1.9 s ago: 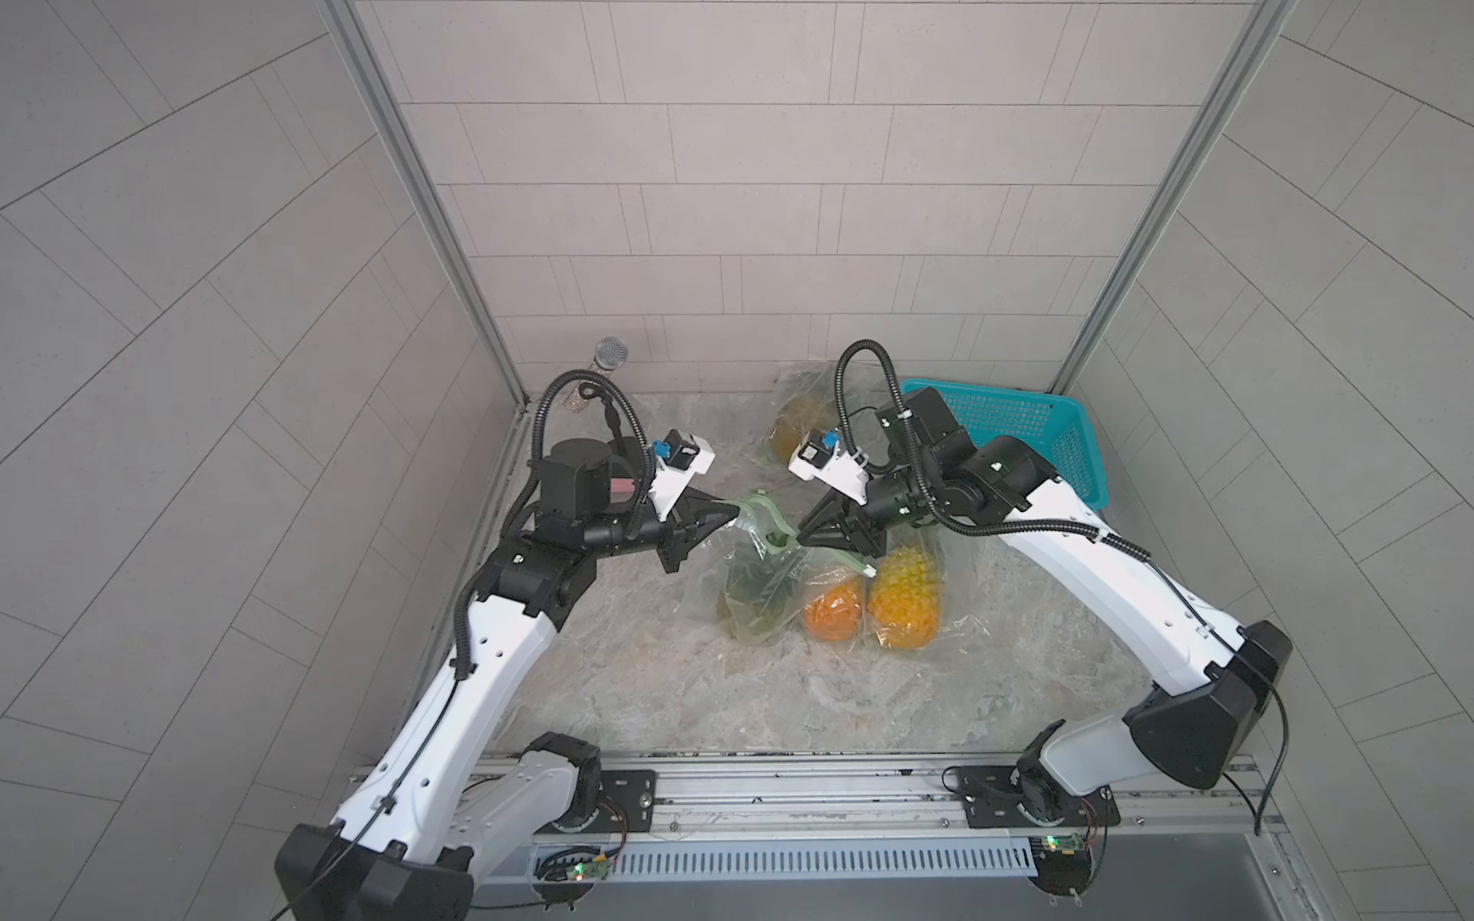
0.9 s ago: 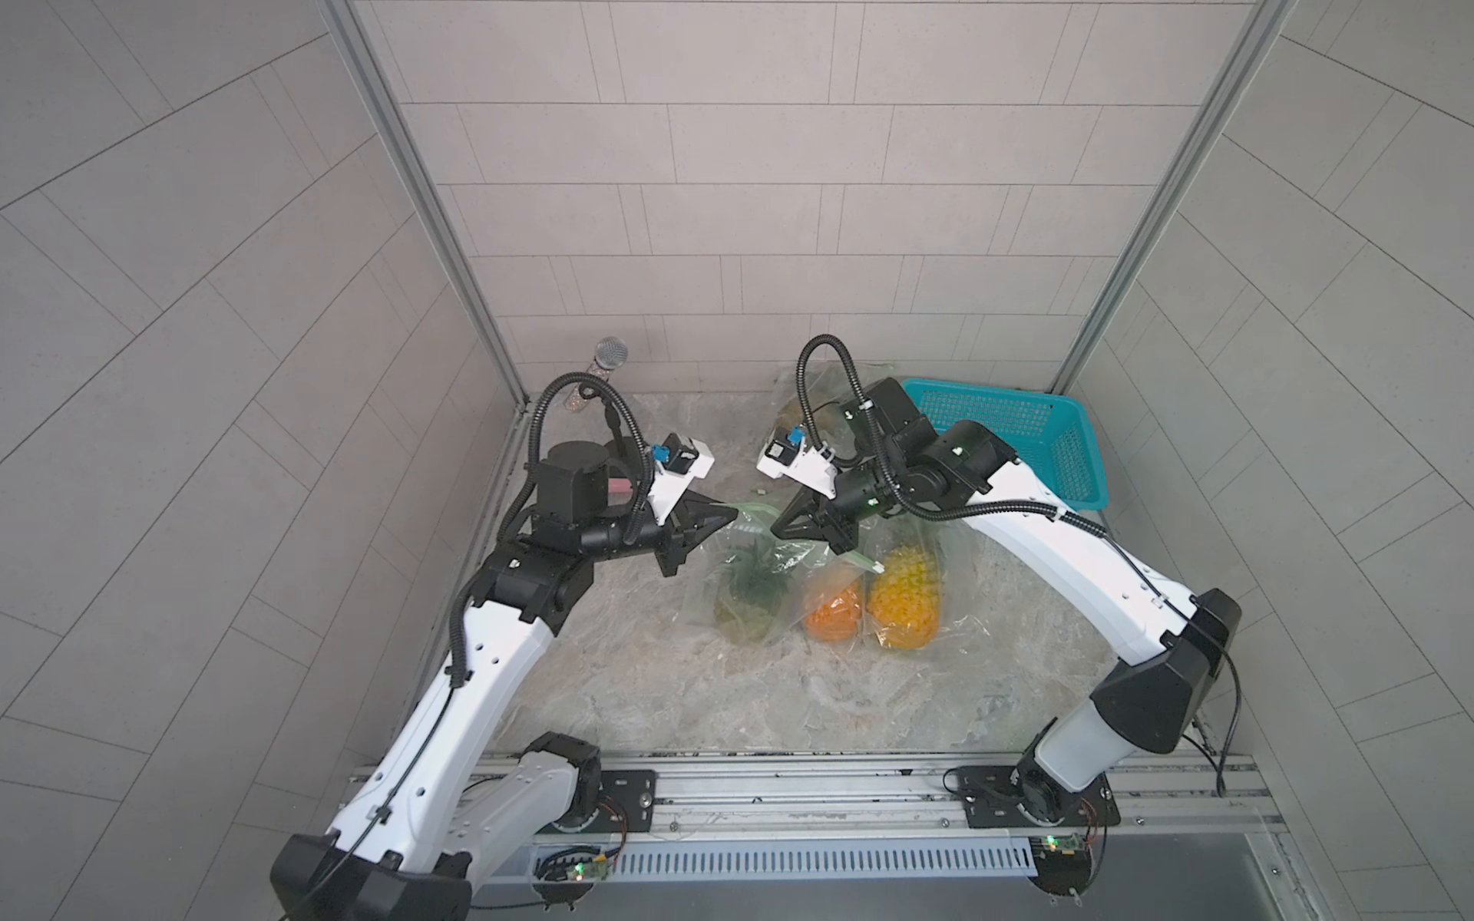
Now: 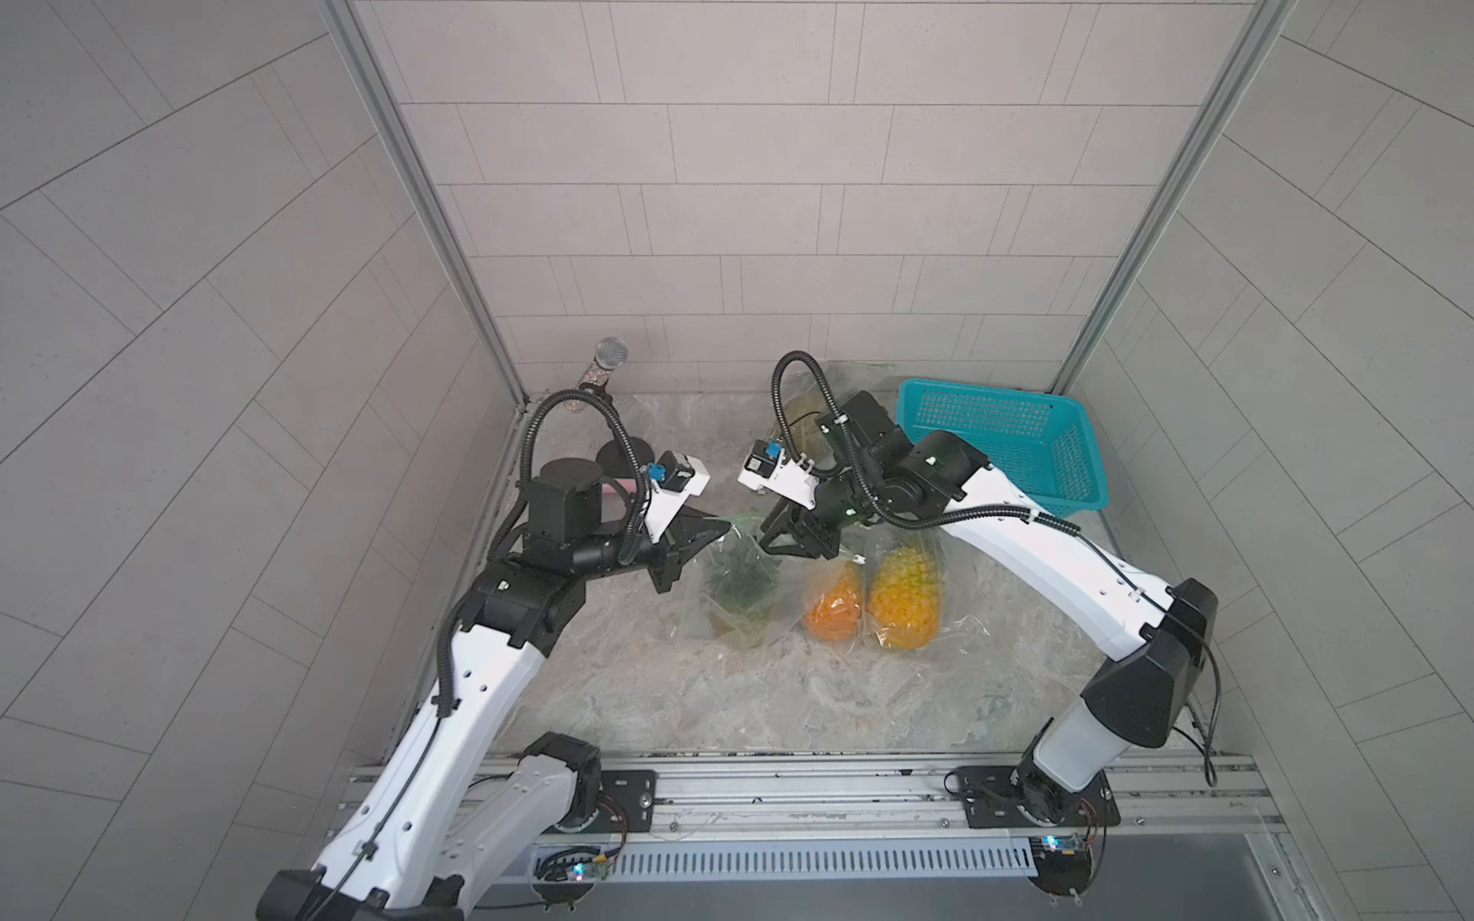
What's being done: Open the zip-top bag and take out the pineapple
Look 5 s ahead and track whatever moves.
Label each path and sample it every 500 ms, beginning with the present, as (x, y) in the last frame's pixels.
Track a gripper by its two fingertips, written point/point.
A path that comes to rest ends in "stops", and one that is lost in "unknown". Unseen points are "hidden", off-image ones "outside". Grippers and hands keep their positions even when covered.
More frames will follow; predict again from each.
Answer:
yellow-green pineapple: (742, 589) (739, 589) (738, 589) (740, 584) (748, 537) (756, 502) (756, 496) (752, 490) (757, 490) (768, 472) (780, 443)
clear zip-top bag: (758, 578) (757, 580) (756, 578) (761, 570) (765, 517) (768, 476) (768, 470) (766, 466) (755, 480) (745, 487) (736, 482)
left gripper: (732, 525)/(732, 530) (725, 532)/(725, 537) (719, 531)/(717, 536) (697, 513)/(689, 523) (662, 493)/(649, 504) (657, 484)/(640, 489) (674, 485)/(659, 488) (688, 491)/(680, 495) (676, 516)/(671, 520) (660, 536)/(656, 541) (648, 540)/(643, 544)
right gripper: (755, 534)/(767, 553) (743, 543)/(758, 565) (742, 550)/(752, 567) (753, 535)/(759, 545) (777, 481)/(780, 488) (793, 437)/(794, 444) (790, 423)/(791, 430) (783, 415)/(785, 422) (781, 415)/(783, 422) (805, 401)/(808, 410) (838, 387)/(840, 396)

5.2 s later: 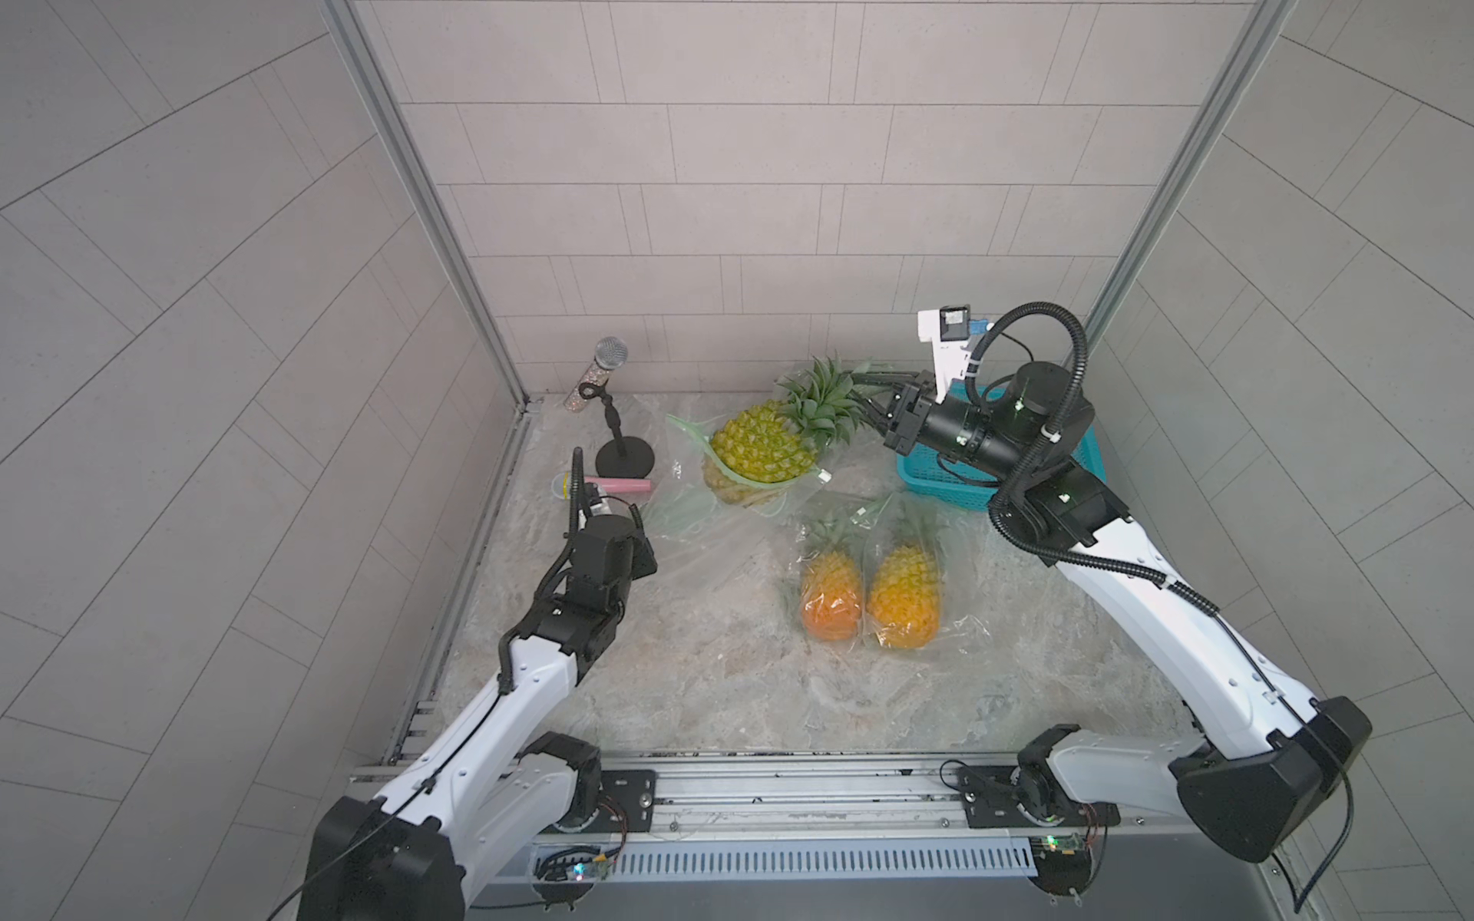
yellow-green pineapple: (785, 431) (800, 436) (866, 437) (945, 417) (1001, 409) (1017, 402) (1032, 407) (1037, 418) stops
clear zip-top bag: (732, 479) (721, 492) (697, 515) (679, 520) (680, 521) (682, 523) (680, 523) (668, 520) (649, 516) (622, 520) (597, 546)
left gripper: (643, 539)/(638, 543) (636, 535)/(631, 540) (625, 535)/(620, 540) (611, 537)/(606, 542) (608, 539)/(603, 543) (608, 539)/(603, 543) (605, 540)/(601, 545) (589, 544)/(584, 548) (564, 548)/(560, 553) (518, 566)/(514, 571) (488, 564)/(465, 578)
right gripper: (850, 382)/(852, 391) (866, 371)/(869, 382) (911, 350)/(913, 362) (981, 353)/(983, 363) (1029, 372)/(1032, 381) (1041, 371)/(1043, 380) (1048, 374)/(1051, 383) (1048, 384)/(1055, 396) (1043, 387)/(1060, 403) (1000, 391)/(995, 421) (891, 454)/(900, 481)

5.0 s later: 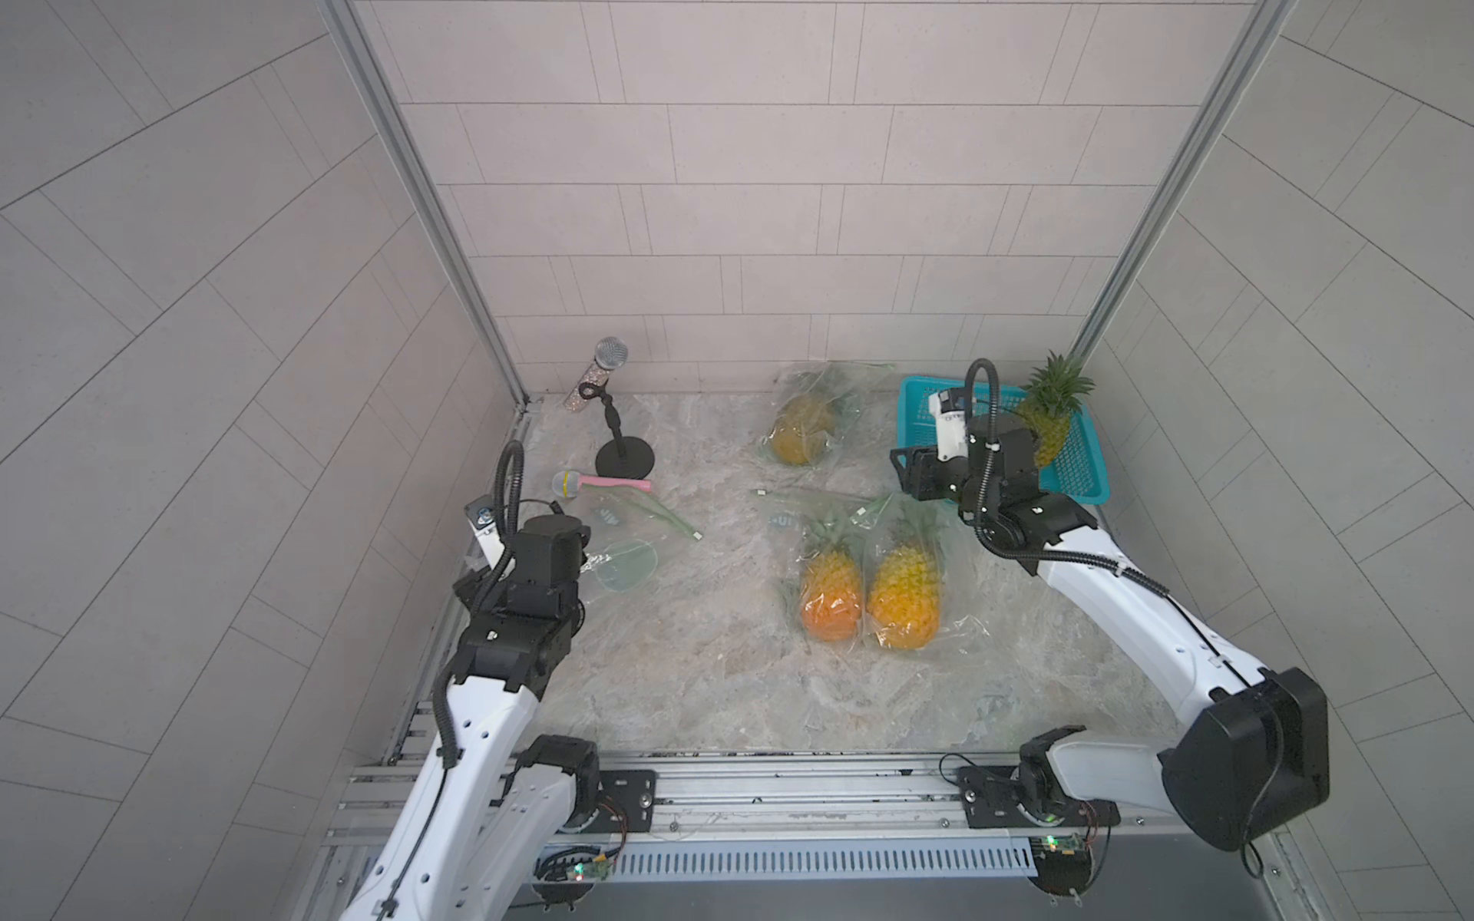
small orange pineapple: (831, 583) (831, 583) (831, 583) (831, 583) (829, 585) (829, 587) (823, 581) (794, 553) (779, 534) (777, 552) (785, 576)
clear zip-top bag: (825, 566) (825, 566) (825, 566) (824, 567) (822, 569) (822, 571) (814, 564) (788, 538) (778, 512) (777, 528) (783, 550)
left gripper: (488, 564)/(465, 578) (668, 517)/(655, 530) (710, 520)/(703, 536) (733, 518)/(738, 541) (748, 508)/(754, 530) (758, 506)/(760, 519) (757, 495)/(757, 501) (761, 457)/(761, 462) (791, 452)/(791, 457) (796, 474)/(796, 478) (800, 491)/(800, 496)
right gripper: (891, 454)/(900, 481) (828, 490)/(844, 512) (807, 492)/(823, 515) (812, 498)/(827, 524) (816, 502)/(829, 528) (818, 504)/(829, 529) (825, 495)/(837, 521) (848, 465)/(875, 494) (871, 442)/(898, 476) (858, 436)/(866, 471) (844, 434)/(838, 471)

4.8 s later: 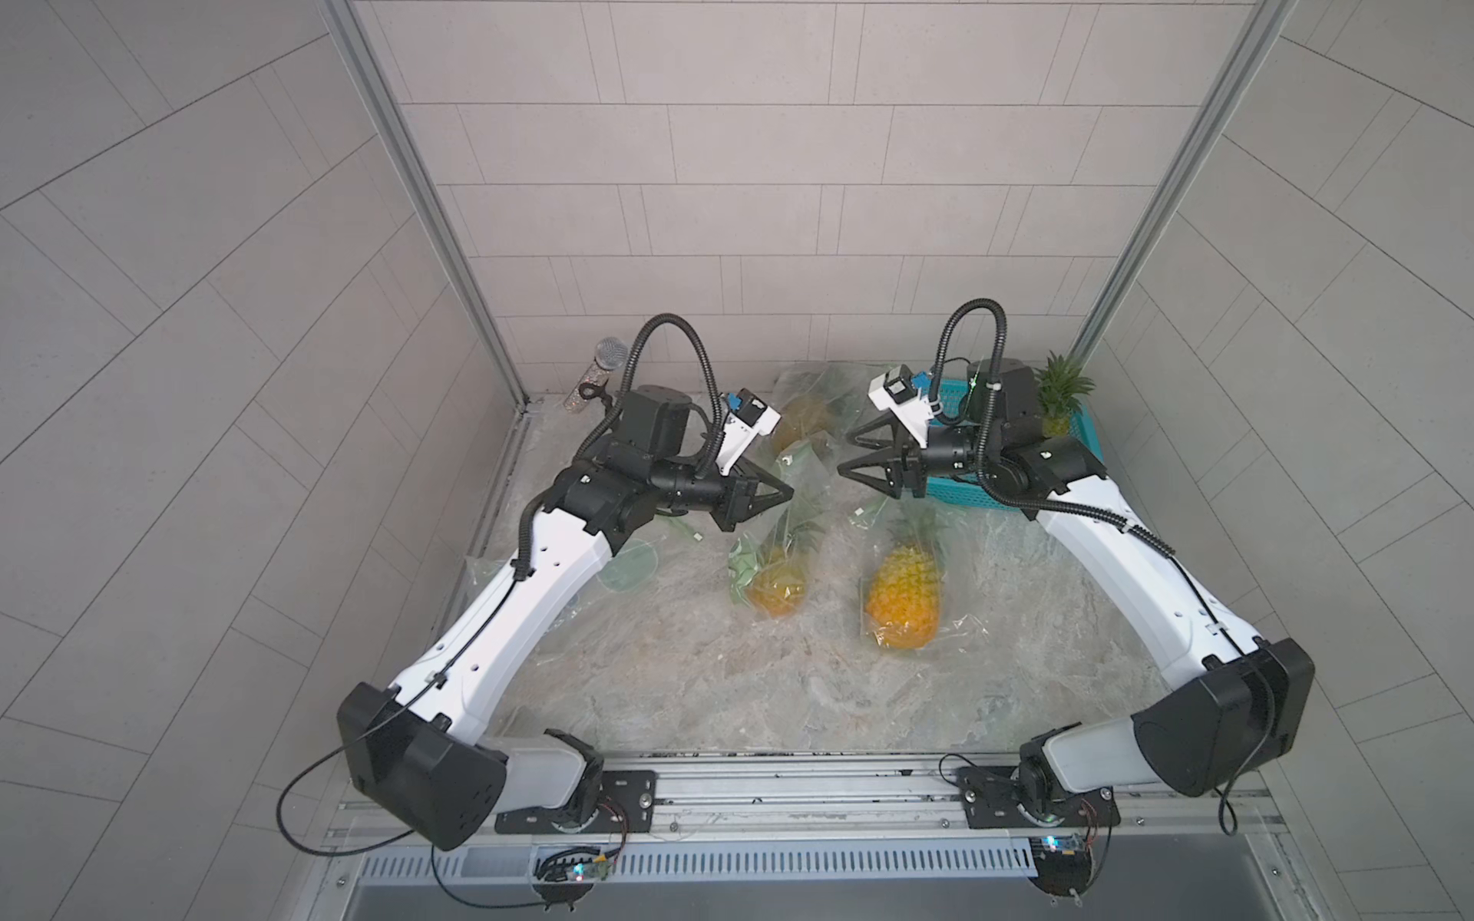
small orange pineapple: (778, 569) (795, 587) (801, 608) (796, 601) (791, 594) stops
clear zip-top bag: (778, 543) (790, 560) (799, 580) (797, 572) stops
left gripper: (795, 490)/(795, 495) (808, 493)/(808, 497) (815, 509)/(815, 513) (795, 492)/(801, 505) (775, 475)/(787, 496) (764, 467)/(778, 490) (769, 472)/(778, 489) (776, 477)/(778, 485) (780, 482)/(780, 486) stops
right gripper: (845, 435)/(838, 470) (843, 433)/(838, 472) (825, 449)/(820, 488) (822, 464)/(819, 490) (819, 479)/(818, 492) (815, 489)/(815, 494) (807, 492)/(807, 496) (802, 494)/(802, 499) (797, 485)/(797, 501) (790, 477)/(790, 502) (781, 484)/(783, 497)

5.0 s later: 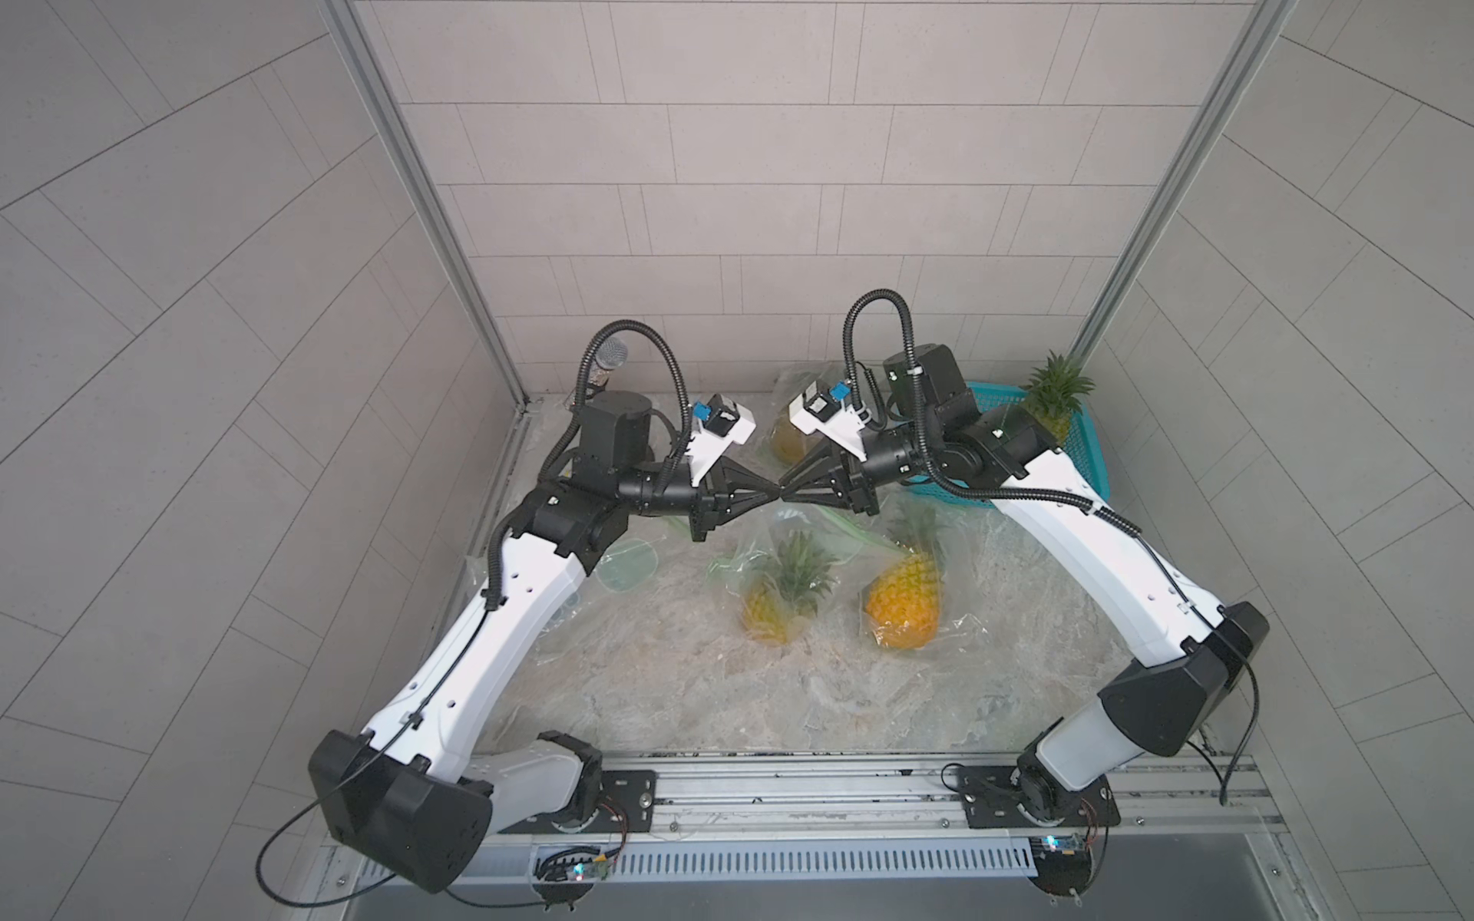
clear zip-top bag: (790, 566) (787, 566) (785, 566) (781, 562) (775, 556) (772, 548) (771, 544) (771, 541) (771, 541) (777, 550) (780, 555)
left gripper: (783, 488)/(783, 493) (775, 490)/(775, 495) (764, 487)/(764, 492) (744, 482)/(744, 487) (723, 477)/(723, 482) (707, 473)/(707, 478) (699, 470)/(699, 475) (696, 470)/(696, 474) (709, 474)/(709, 479) (722, 490)/(722, 495) (725, 496)/(725, 500)
right gripper: (781, 484)/(783, 497) (777, 490)/(779, 497) (783, 488)/(785, 495) (799, 490)/(800, 495) (815, 492)/(815, 497) (838, 493)/(838, 497) (856, 493)/(856, 497) (863, 493)/(863, 497) (862, 503)/(862, 508) (843, 495)/(840, 511) (810, 500)/(809, 516)

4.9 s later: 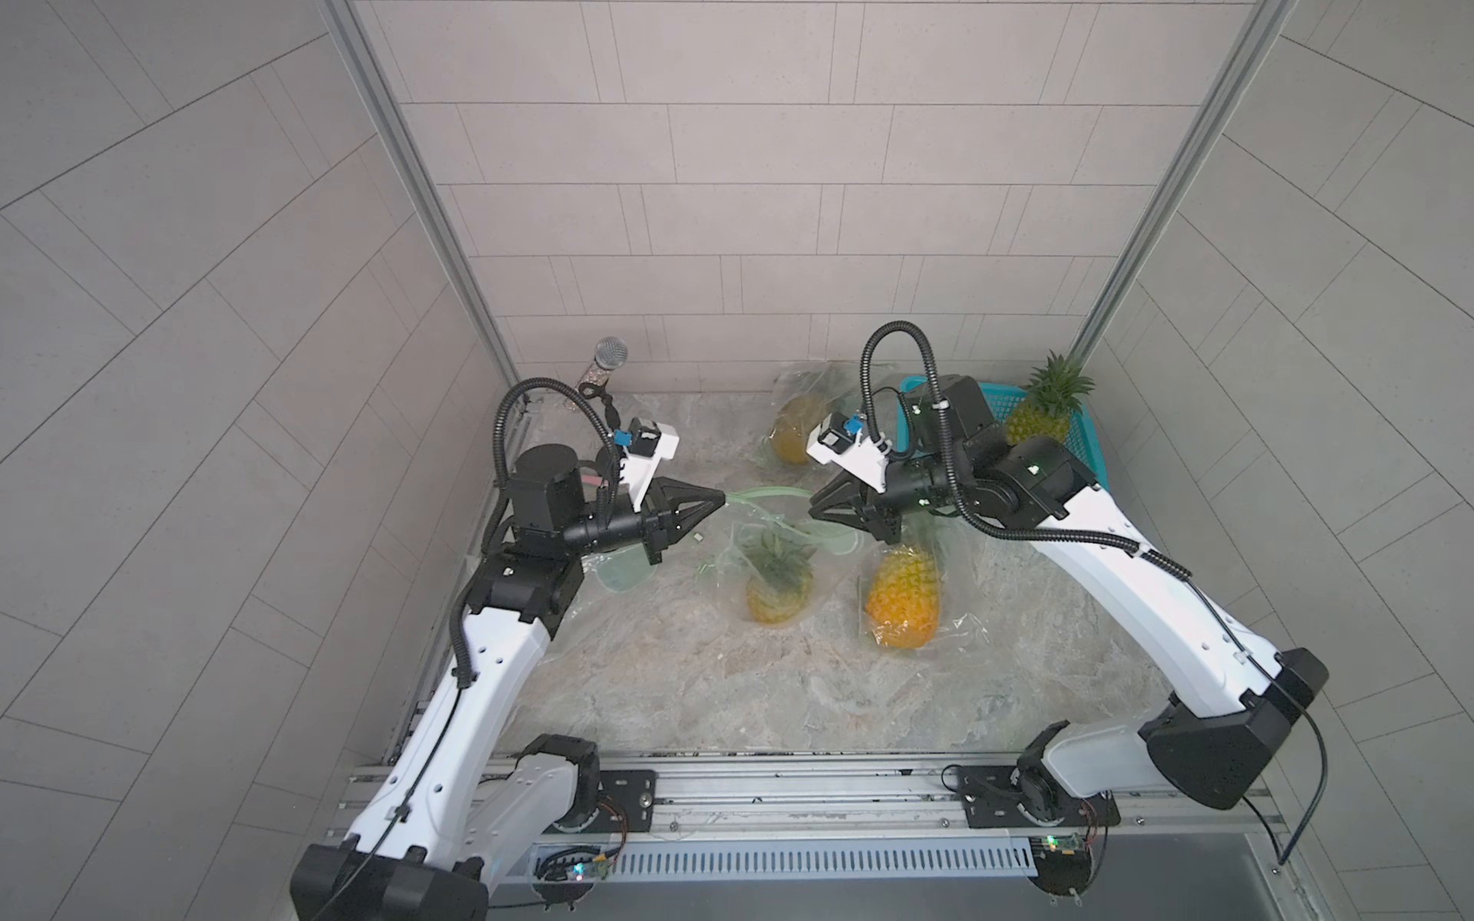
small orange pineapple: (778, 576) (777, 576) (776, 576) (776, 576) (776, 577) (786, 574) (785, 553) (778, 538) (778, 540) (780, 534) (783, 524)
clear zip-top bag: (781, 555) (778, 556) (775, 559) (774, 563) (774, 565) (789, 558) (791, 534) (783, 519) (779, 522) (770, 527) (762, 531)
left gripper: (726, 495)/(726, 500) (724, 500)/(724, 504) (721, 504)/(721, 509) (720, 508)/(720, 512) (718, 510)/(718, 515) (696, 495)/(680, 501) (684, 485)/(654, 490) (706, 496)/(672, 499) (711, 513)/(692, 516) (686, 530)/(682, 535) (669, 540)/(665, 545)
right gripper: (813, 497)/(811, 513) (792, 514)/(797, 531) (776, 527)/(788, 546) (768, 534)/(783, 555) (767, 542)/(778, 556) (794, 530)/(800, 538) (819, 500)/(823, 507) (827, 481)/(829, 488) stops

